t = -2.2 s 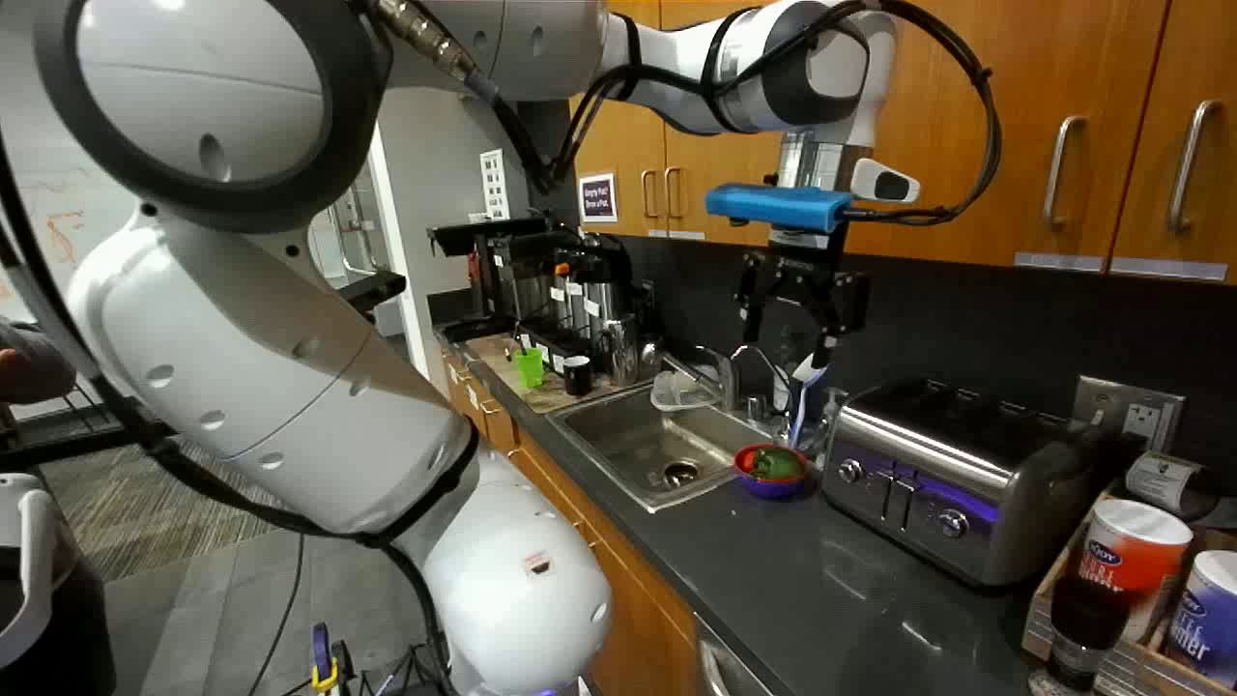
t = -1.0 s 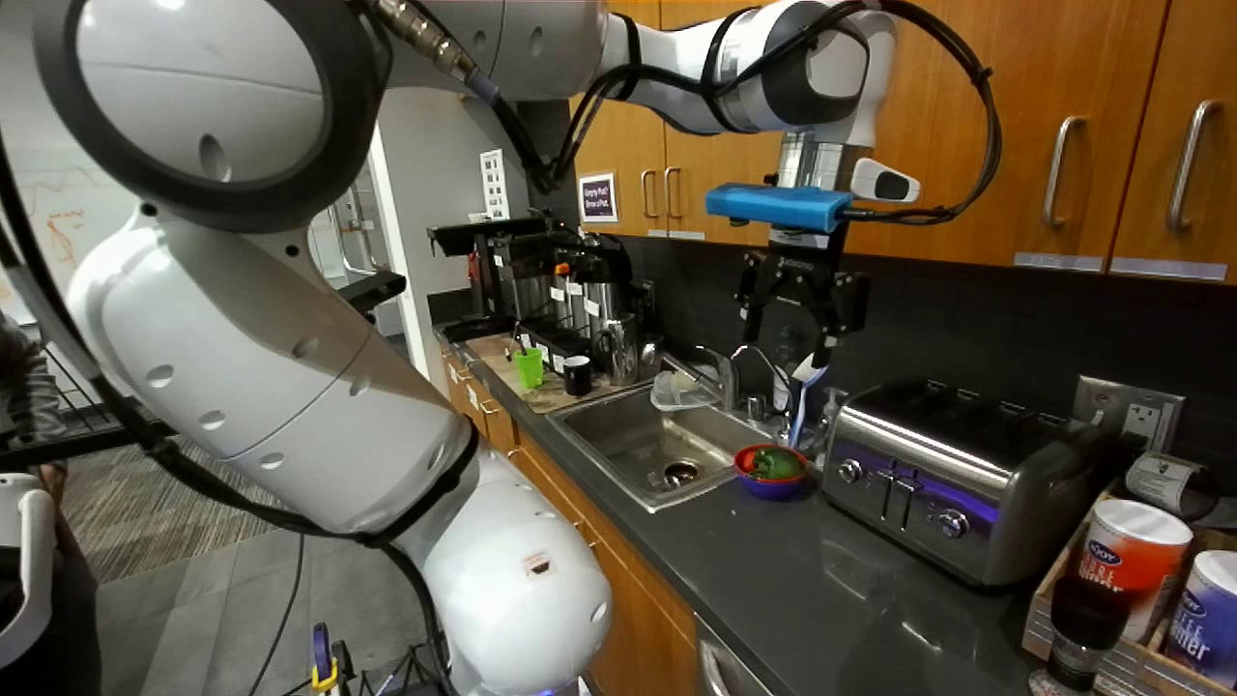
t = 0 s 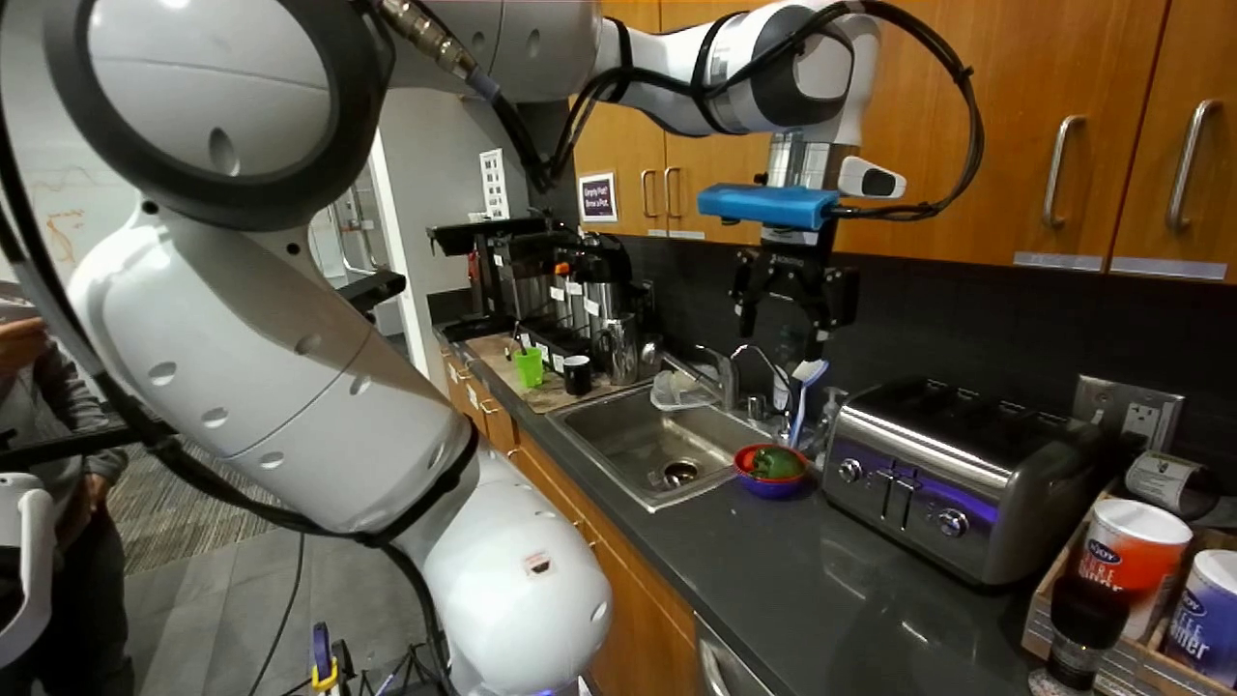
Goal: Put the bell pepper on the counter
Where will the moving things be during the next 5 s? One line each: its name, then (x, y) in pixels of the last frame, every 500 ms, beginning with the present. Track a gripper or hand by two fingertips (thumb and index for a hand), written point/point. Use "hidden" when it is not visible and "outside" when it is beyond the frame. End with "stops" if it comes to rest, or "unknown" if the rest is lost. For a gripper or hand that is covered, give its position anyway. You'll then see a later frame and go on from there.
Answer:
white VR controller: (6, 309) (20, 381) (12, 430) (18, 425) (50, 406) (89, 404) (120, 392) (127, 391) (136, 391) (161, 410) (170, 407)
human hand on the left: (33, 323)/(46, 338) (33, 385)/(62, 394) (12, 432)/(28, 446) (20, 425)/(42, 439) (59, 402)/(91, 418) (91, 404)/(126, 414) (120, 396)/(155, 402) (128, 395)/(163, 396) (139, 396)/(174, 392) (162, 411)/(187, 421) (169, 409)/(198, 414)
gripper: (810, 362)/(748, 341) (780, 392)/(730, 370) (808, 482)/(765, 449) (834, 528)/(795, 487) (773, 489)/(735, 448) (744, 478)/(706, 440) (714, 479)/(676, 447) (721, 474)/(681, 451) (735, 466)/(696, 447) (748, 461)/(712, 440) (757, 472)/(725, 449)

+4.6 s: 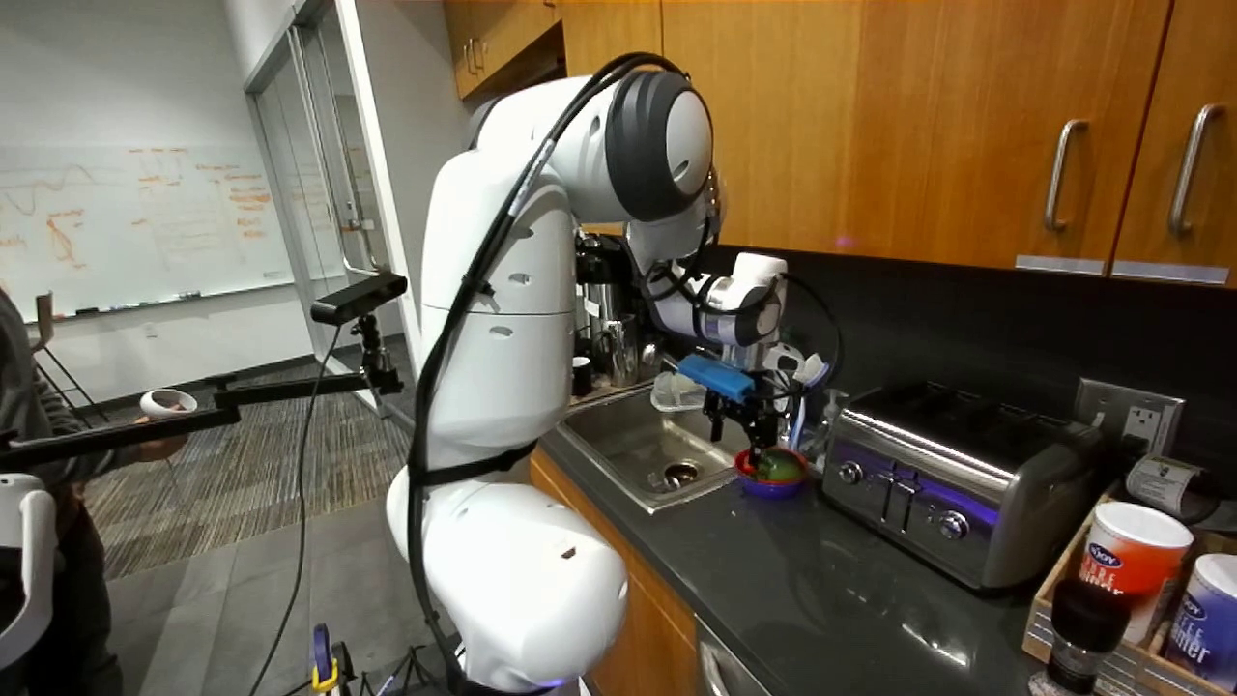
gripper: (751, 462)/(716, 441) (757, 471)/(725, 448) (765, 457)/(736, 434) (777, 462)/(747, 440) (780, 463)/(750, 440) (784, 467)/(754, 444) (779, 472)/(750, 449) (774, 465)/(745, 443) (780, 465)/(751, 443) (782, 468)/(756, 449) (788, 468)/(765, 451)

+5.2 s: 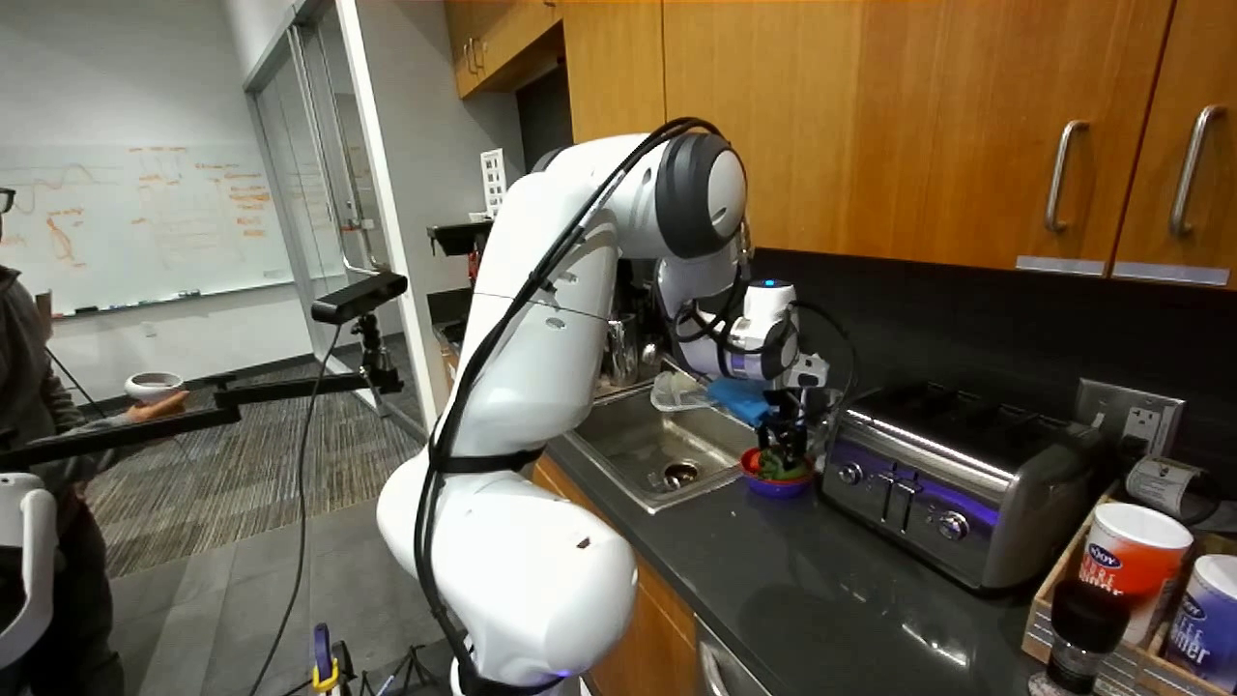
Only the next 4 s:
green bell pepper: (783, 464) (776, 440) (792, 450) (821, 507) (845, 530) stops
white VR controller: (153, 394) (133, 385) (85, 394) (53, 392) (45, 403) (29, 410) (12, 412) hidden hidden
human hand on the left: (153, 402)/(188, 394) (136, 393)/(168, 384) (86, 400)/(124, 395) (56, 400)/(94, 397) (49, 410)/(88, 410) (34, 414)/(67, 422) (17, 412)/(43, 427) outside outside
gripper: (788, 466)/(765, 449) (779, 438)/(755, 421) (802, 435)/(776, 417) (817, 456)/(790, 436) (815, 473)/(786, 450) stops

